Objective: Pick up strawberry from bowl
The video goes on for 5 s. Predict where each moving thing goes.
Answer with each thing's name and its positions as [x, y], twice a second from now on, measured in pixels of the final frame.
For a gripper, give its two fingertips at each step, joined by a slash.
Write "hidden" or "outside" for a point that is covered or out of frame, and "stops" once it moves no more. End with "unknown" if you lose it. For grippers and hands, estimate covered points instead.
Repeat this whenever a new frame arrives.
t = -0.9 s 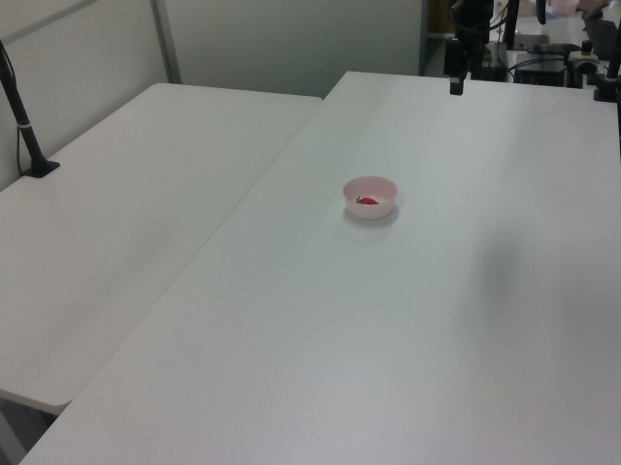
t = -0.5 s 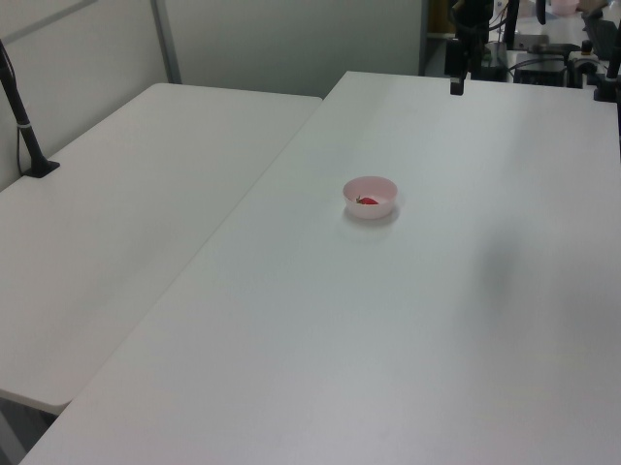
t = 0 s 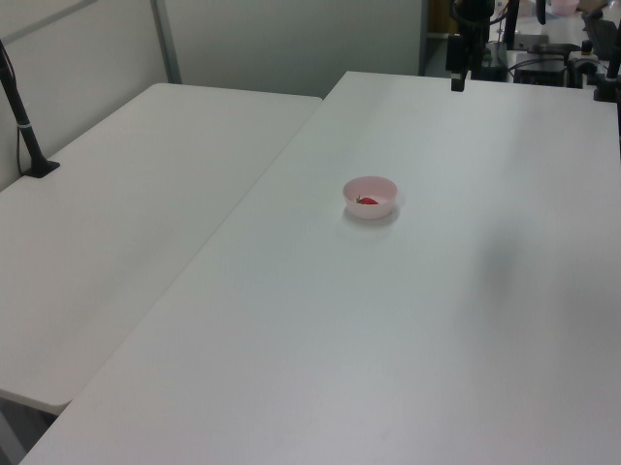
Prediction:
red strawberry: [368, 203] [368, 203] [368, 203] [368, 203] [368, 203] [368, 203] [370, 202] [373, 200] [378, 185] [391, 160] [404, 157]
gripper: [474, 72]/[458, 91] [469, 79]/[453, 96] [435, 111]/[418, 128] [401, 152]/[383, 168] [386, 172]/[369, 187] [383, 185]/[367, 201] [381, 195]/[366, 210] [378, 200]/[369, 210] [378, 186]/[369, 195] [390, 156]/[382, 165] [406, 149]/[400, 159]

